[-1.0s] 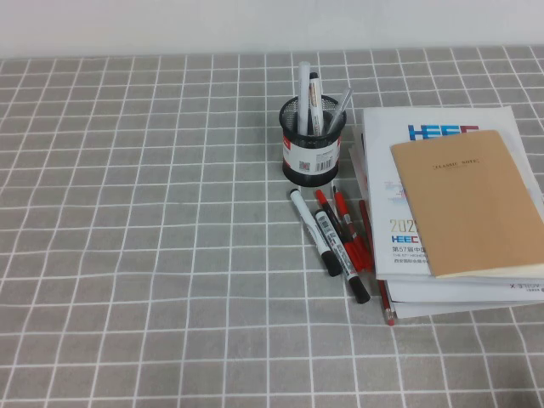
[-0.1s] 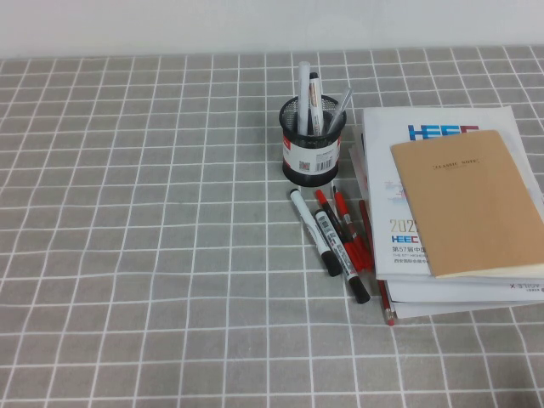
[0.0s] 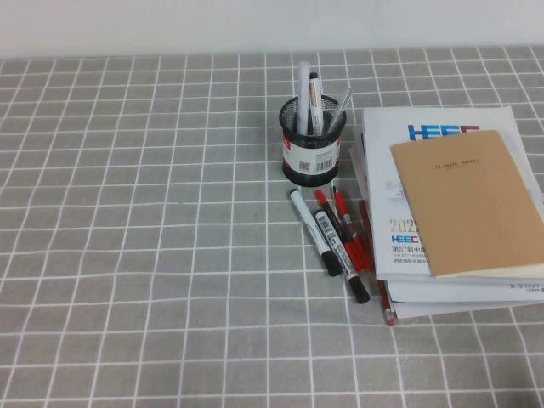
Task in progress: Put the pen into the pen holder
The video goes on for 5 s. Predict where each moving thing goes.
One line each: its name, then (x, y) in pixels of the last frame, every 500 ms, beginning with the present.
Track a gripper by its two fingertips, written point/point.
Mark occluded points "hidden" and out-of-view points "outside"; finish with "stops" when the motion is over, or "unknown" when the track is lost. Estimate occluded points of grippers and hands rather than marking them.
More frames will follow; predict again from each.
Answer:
white marker with black cap: (315, 232) (315, 232) (315, 232) (315, 232) (315, 232) (315, 232) (315, 232) (315, 232) (315, 232) (315, 232) (312, 213)
robot's right gripper: outside outside outside outside outside (501, 256)/(501, 256) (332, 202)/(332, 202) (298, 207)/(311, 201) (290, 222)/(305, 214) (296, 222)/(310, 214) (300, 229)/(307, 225)

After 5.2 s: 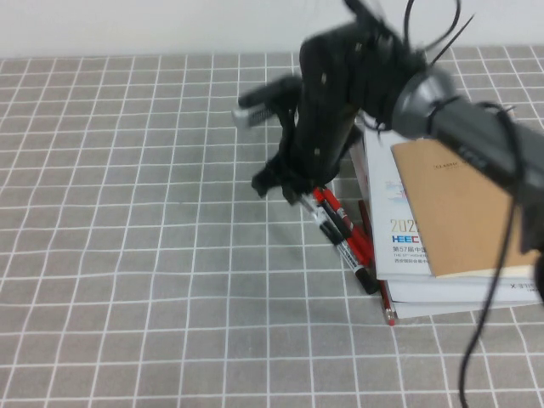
white marker with black cap: (310, 204) (305, 122) (306, 82) (305, 71) (302, 119) stops
robot's right gripper: (292, 196)/(299, 192) (285, 131)/(294, 127) (318, 18)/(327, 16) (297, 54)/(317, 48) (333, 61)/(336, 60) (487, 120)/(487, 120) outside outside outside outside outside

